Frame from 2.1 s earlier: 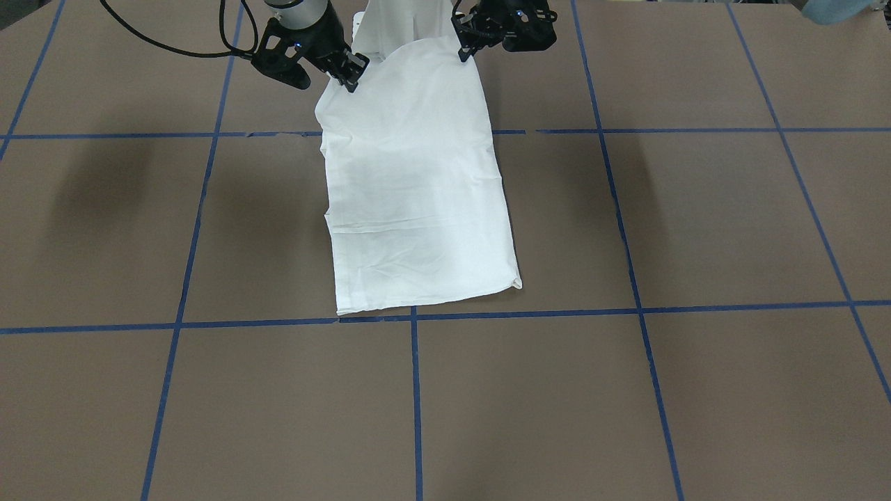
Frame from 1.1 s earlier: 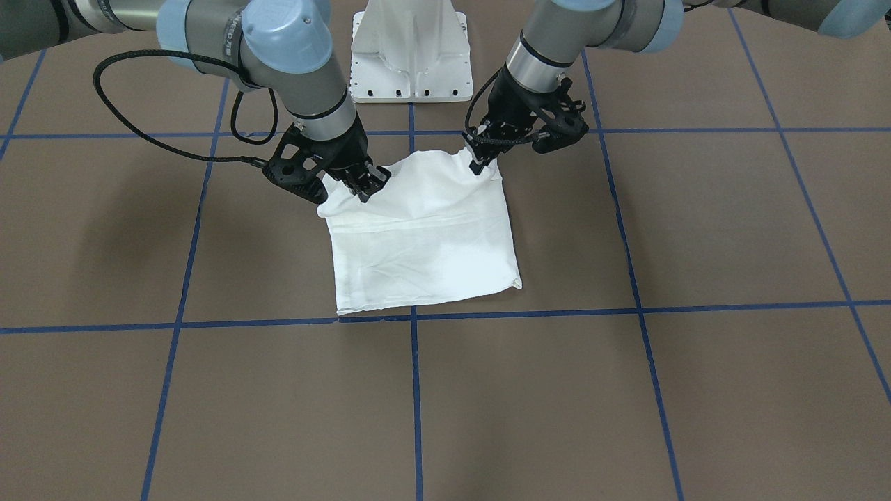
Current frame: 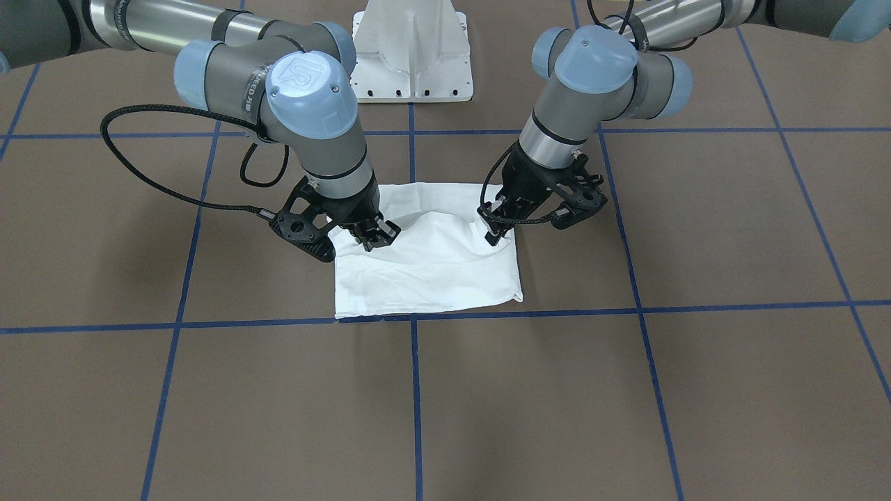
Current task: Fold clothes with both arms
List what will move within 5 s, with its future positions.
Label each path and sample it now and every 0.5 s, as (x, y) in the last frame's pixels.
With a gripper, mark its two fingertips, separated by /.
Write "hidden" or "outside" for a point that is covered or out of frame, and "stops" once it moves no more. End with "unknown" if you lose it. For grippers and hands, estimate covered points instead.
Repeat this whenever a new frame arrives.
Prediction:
robot's left gripper: (492, 242)/(491, 242) (503, 244)/(490, 250) (528, 241)/(491, 260) (557, 252)/(520, 272) (587, 247)/(547, 263) stops
robot's right gripper: (370, 246)/(367, 245) (378, 263)/(361, 253) (387, 274)/(341, 249) (384, 296)/(336, 276) (389, 321)/(344, 300) (397, 313)/(361, 294) (384, 308)/(367, 298) (374, 316)/(359, 306) (366, 313)/(364, 312) (353, 316)/(352, 315) (336, 299)/(334, 298)

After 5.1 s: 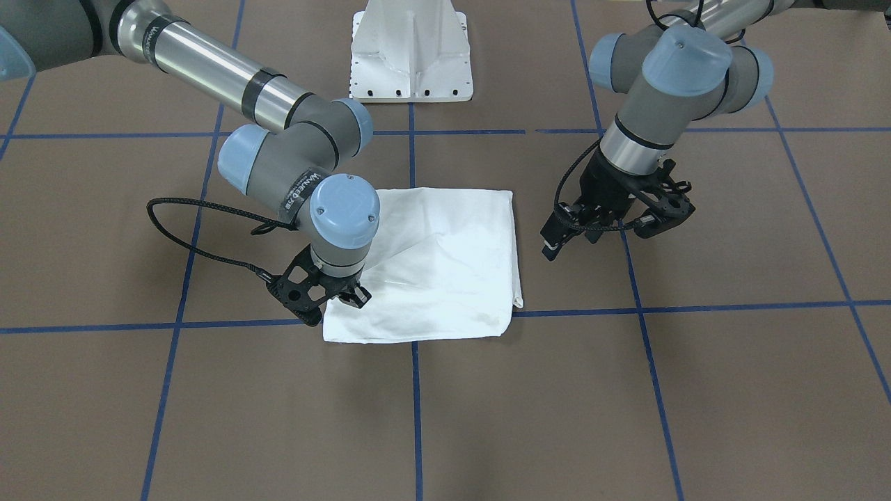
robot's left gripper: (588, 241)/(549, 256) (587, 241)/(548, 256) (587, 241)/(548, 256) (587, 241)/(548, 256) (604, 244)/(563, 257) (725, 237)/(678, 241) outside/(829, 226) outside outside outside outside
robot's right gripper: (333, 295)/(331, 293) (329, 298)/(327, 296) (324, 312)/(322, 310) (325, 329)/(296, 307) (278, 358)/(228, 332) (84, 345)/(18, 333) outside outside outside outside outside

